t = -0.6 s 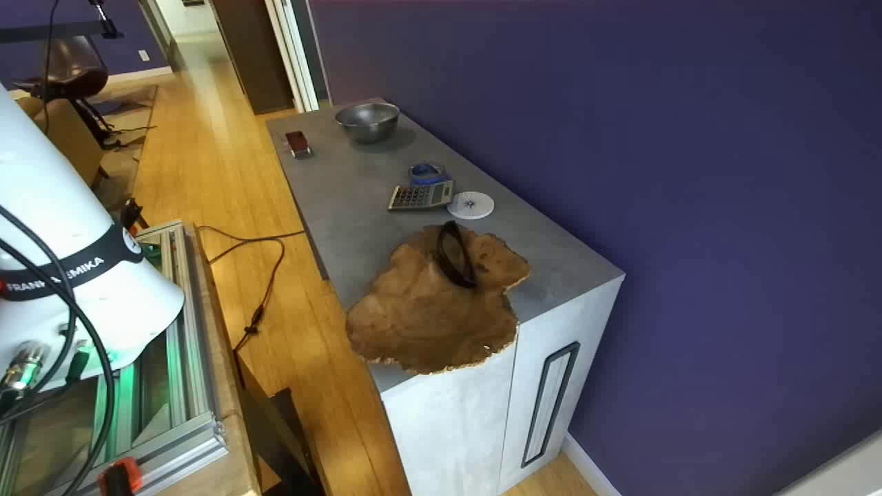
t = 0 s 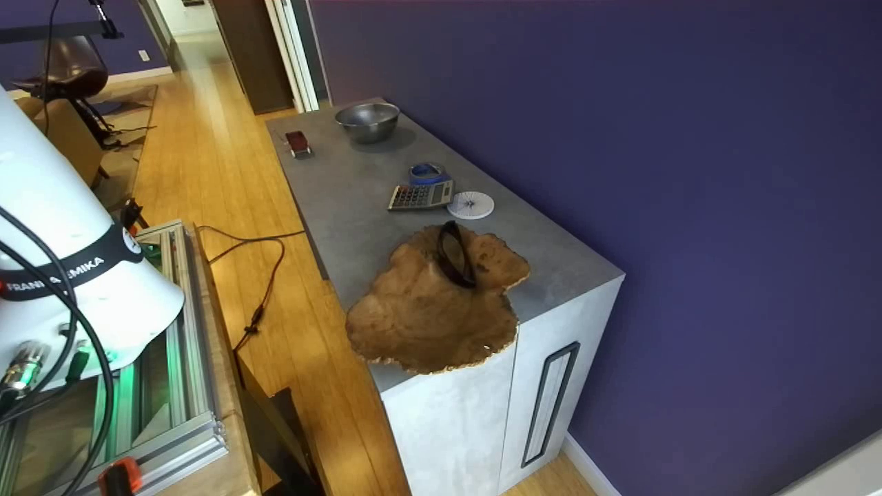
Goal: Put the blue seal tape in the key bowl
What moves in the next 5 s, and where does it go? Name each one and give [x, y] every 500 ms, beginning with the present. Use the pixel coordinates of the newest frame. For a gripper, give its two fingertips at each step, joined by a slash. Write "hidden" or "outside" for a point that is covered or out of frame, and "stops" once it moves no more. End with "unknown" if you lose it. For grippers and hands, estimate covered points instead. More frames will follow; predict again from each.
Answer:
gripper: outside [321, 66]/[309, 59] [336, 116]/[326, 105] [352, 115]/[351, 100] [393, 130]/[386, 119] [419, 145]/[403, 128] [429, 141]/[408, 129] [424, 149]/[402, 138] [444, 190]/[417, 181] [448, 160]/[417, 152] [443, 157]/[411, 150]

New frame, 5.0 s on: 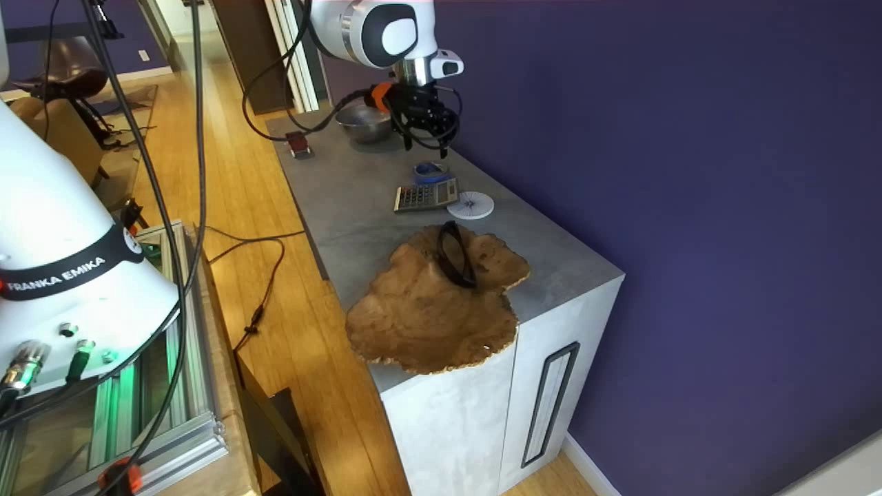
blue tape roll: [431, 174] [431, 174] [431, 174] [432, 173] [433, 171] [419, 157] [396, 134] [384, 150] [399, 189] [411, 231] [407, 267]
gripper: [443, 157]/[411, 150] [449, 161]/[418, 154] [459, 168]/[429, 161] [456, 174]/[438, 170] [451, 175]/[447, 174] [436, 158]/[432, 157] [417, 134]/[413, 133] [399, 164]/[395, 162] [417, 181]/[414, 179] [417, 263]/[416, 259] [421, 277]/[419, 274]

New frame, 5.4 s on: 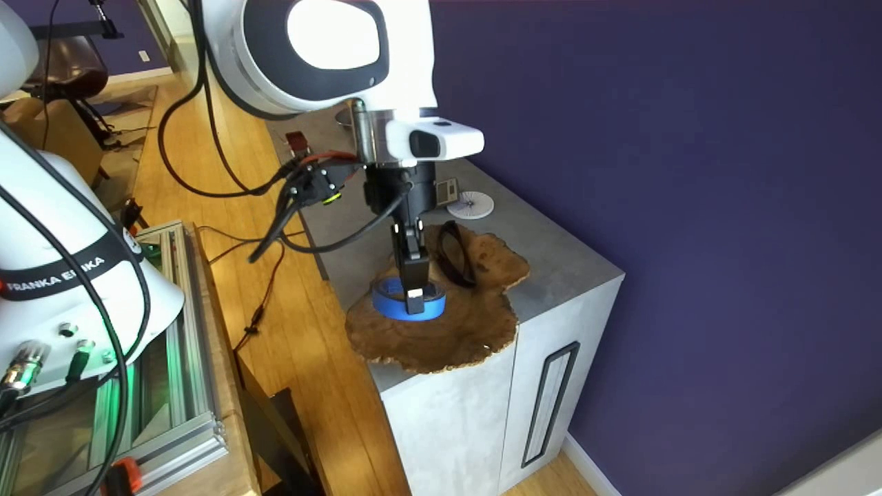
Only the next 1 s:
blue tape roll: [408, 299] [414, 335] [415, 339]
gripper: [419, 311]/[418, 307] [422, 347]/[420, 338] [448, 315]/[439, 291]

